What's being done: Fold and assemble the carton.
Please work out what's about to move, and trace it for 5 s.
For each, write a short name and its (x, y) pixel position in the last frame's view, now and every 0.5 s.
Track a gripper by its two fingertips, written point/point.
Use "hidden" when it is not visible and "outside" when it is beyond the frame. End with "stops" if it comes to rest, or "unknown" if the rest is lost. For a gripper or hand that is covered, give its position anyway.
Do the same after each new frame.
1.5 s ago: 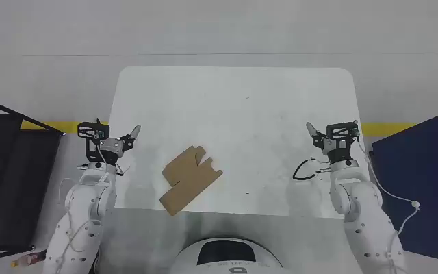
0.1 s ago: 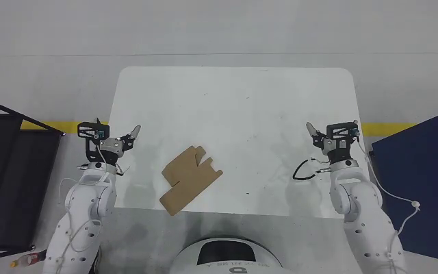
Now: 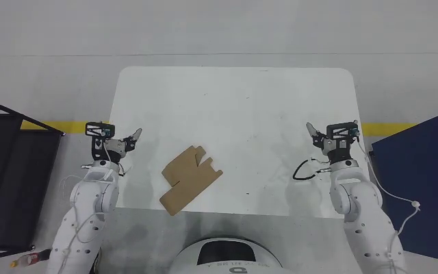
brown cardboard carton: (191, 179) (191, 179) (191, 179) (193, 181) (200, 186) (207, 193) stops
left gripper: (101, 121)/(142, 128) (120, 128)/(154, 138) (140, 135)/(166, 149) (157, 137)/(175, 158) (163, 141)/(181, 164) (143, 135)/(171, 159) (138, 137)/(167, 161) (159, 164)/(178, 201) (171, 177)/(185, 212) (184, 199)/(187, 223) (194, 215)/(191, 228)

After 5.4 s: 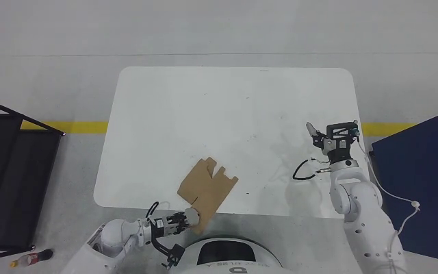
brown cardboard carton: (206, 193) (201, 185) (196, 176) (188, 157) (162, 111) (152, 92) (182, 75) (211, 82) (218, 83) (220, 82) (222, 80)
left gripper: (198, 216)/(196, 220) (193, 205)/(192, 209) (188, 194)/(187, 197) (178, 177)/(177, 181) (139, 135)/(137, 134) (122, 118)/(121, 115) (146, 93)/(144, 90) (168, 91)/(166, 88) (175, 92)/(175, 89) (180, 90)/(181, 90) (185, 89)/(188, 90)
right gripper: (307, 123)/(357, 121) (307, 123)/(357, 121) (307, 123)/(357, 121) (307, 123)/(357, 121) (293, 111)/(342, 108) (290, 108)/(338, 105) stops

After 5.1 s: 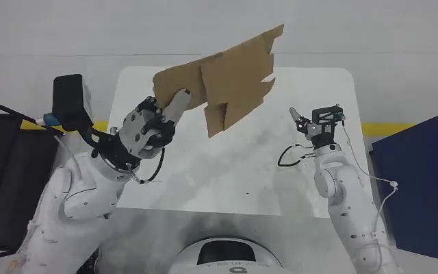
brown cardboard carton: (222, 80) (205, 101) (206, 106) (187, 109) (162, 113) (171, 89) (181, 66) (186, 50) (177, 69) (167, 88) (178, 64)
left gripper: (185, 89)/(189, 90) (205, 115)/(208, 116) (214, 120)/(217, 122) (195, 125)/(198, 127) (171, 132)/(172, 134) (170, 117)/(170, 120) (169, 103)/(168, 106) (169, 94)/(166, 97) (173, 107)/(170, 109) (177, 121)/(174, 122) (165, 74)/(167, 77)

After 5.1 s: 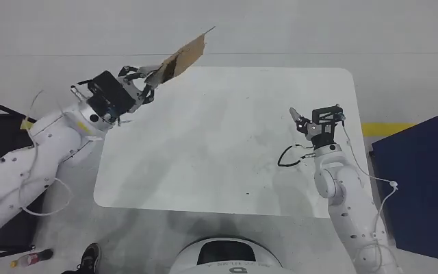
brown cardboard carton: (181, 60) (185, 64) (189, 68) (197, 74) (211, 82) (231, 95) (243, 104) (237, 97) (217, 73) (233, 87) (246, 97)
left gripper: (163, 65)/(165, 68) (161, 69)/(162, 69) (158, 72)/(158, 70) (162, 77)/(162, 73) (176, 82)/(176, 79) (194, 94)/(195, 91) (209, 111)/(210, 109) (208, 115)/(209, 112) (189, 94)/(190, 91) (206, 111)/(207, 108) (219, 125)/(221, 123)
right gripper: (290, 108)/(338, 105) (280, 109)/(322, 103) (270, 109)/(306, 101) (264, 111)/(291, 100) (264, 116)/(277, 101) (262, 115)/(269, 108) (267, 110)/(271, 112) (266, 104)/(270, 105) (267, 103)/(264, 98) (262, 105)/(264, 104) (258, 106)/(262, 109)

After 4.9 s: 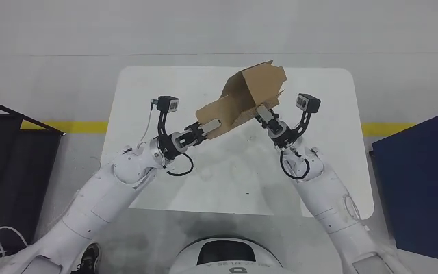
brown cardboard carton: (246, 97) (246, 97) (244, 102) (238, 102) (229, 94) (233, 107) (229, 105) (223, 99) (223, 102) stops
left gripper: (219, 124)/(220, 122) (221, 127)/(222, 125) (216, 121)/(217, 118) (217, 127)/(219, 126) (203, 115)/(205, 115) (200, 120)/(202, 124) (195, 113)/(198, 118) (190, 108)/(193, 112) (192, 111)/(195, 116) stops
right gripper: (259, 106)/(263, 109) (255, 106)/(259, 109) (268, 104)/(272, 108) (258, 101)/(261, 104) (262, 101)/(259, 104) (249, 109)/(255, 107) (243, 110)/(249, 111) (238, 110)/(241, 116) (231, 111)/(234, 119) stops

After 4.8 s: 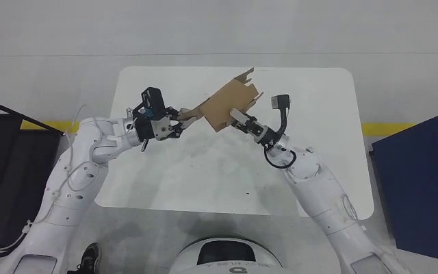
brown cardboard carton: (225, 102) (225, 101) (224, 99) (224, 97) (235, 91) (241, 87) stops
left gripper: (194, 112)/(197, 117) (195, 114)/(198, 119) (194, 114)/(197, 119) (188, 102)/(198, 129) (169, 87)/(181, 115) (146, 66)/(127, 66) (152, 69)/(134, 80) (174, 85)/(183, 133) (183, 82)/(194, 139) (193, 96)/(195, 129) (203, 109)/(196, 120)
right gripper: (231, 110)/(233, 118) (232, 107)/(235, 116) (230, 105)/(234, 113) (231, 102)/(235, 111) (241, 100)/(247, 103) (246, 99)/(254, 98) stops

